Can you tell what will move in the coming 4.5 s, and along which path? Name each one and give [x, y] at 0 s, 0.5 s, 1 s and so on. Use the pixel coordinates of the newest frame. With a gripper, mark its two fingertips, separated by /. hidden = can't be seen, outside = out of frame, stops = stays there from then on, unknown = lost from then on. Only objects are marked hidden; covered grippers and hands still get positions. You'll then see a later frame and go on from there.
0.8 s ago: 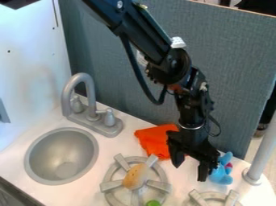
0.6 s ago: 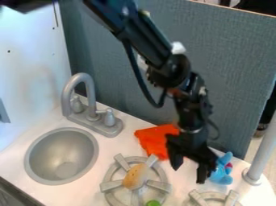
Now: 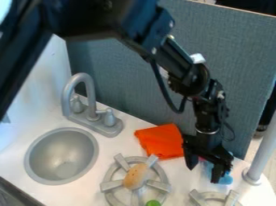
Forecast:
blue plush toy with pink ears: [216, 168] [216, 168] [216, 170] [207, 166] [200, 157] [208, 182] [219, 201] [224, 204] hidden [229, 204]
black robot gripper: [191, 169]/[214, 182] [195, 174]/[217, 186] [200, 183]/[212, 189] [192, 185]/[200, 188] [184, 177]/[191, 180] [188, 198]/[196, 199] outside outside [192, 204]/[220, 204] [170, 203]/[200, 204]

